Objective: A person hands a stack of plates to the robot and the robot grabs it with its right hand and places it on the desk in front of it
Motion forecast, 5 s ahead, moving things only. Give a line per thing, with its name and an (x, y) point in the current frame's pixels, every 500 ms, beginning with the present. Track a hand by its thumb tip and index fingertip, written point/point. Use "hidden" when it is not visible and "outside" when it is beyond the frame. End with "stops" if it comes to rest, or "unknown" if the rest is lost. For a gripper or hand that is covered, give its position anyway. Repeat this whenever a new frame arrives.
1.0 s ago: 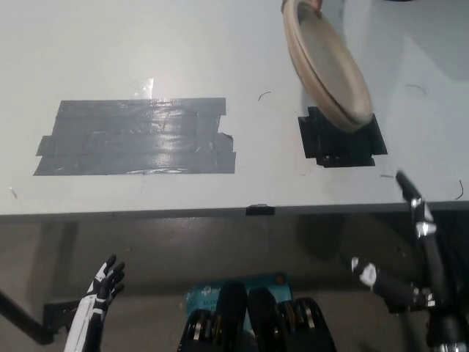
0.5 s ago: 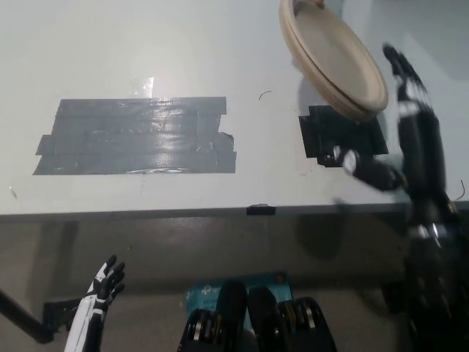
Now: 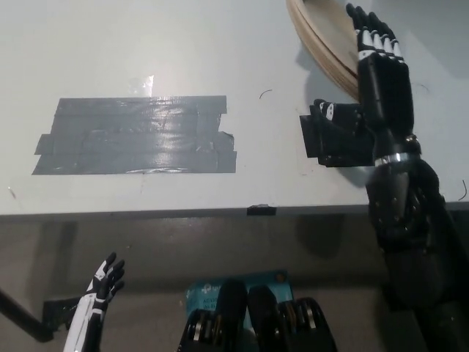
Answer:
stack of beige paper plates: (340, 41) (328, 34) (337, 25) (350, 40) (346, 79) (342, 98) (341, 106) stops
left robot hand: (122, 263)/(114, 254) (123, 257)/(114, 249) (122, 255)/(114, 246) (122, 253)/(114, 244) (122, 251)/(113, 243) (123, 251)/(114, 243) (123, 252)/(115, 244) (124, 251)/(116, 243) (127, 247)/(118, 239) stops
right robot hand: (316, 103)/(350, 7) (317, 88)/(326, 19) (329, 48)/(353, 24) (339, 53)/(364, 31) (336, 101)/(352, 74) (325, 142)/(333, 100) (324, 156)/(326, 83) (341, 156)/(340, 81) (354, 205)/(361, 120) (339, 271)/(359, 175) (338, 290)/(367, 203)

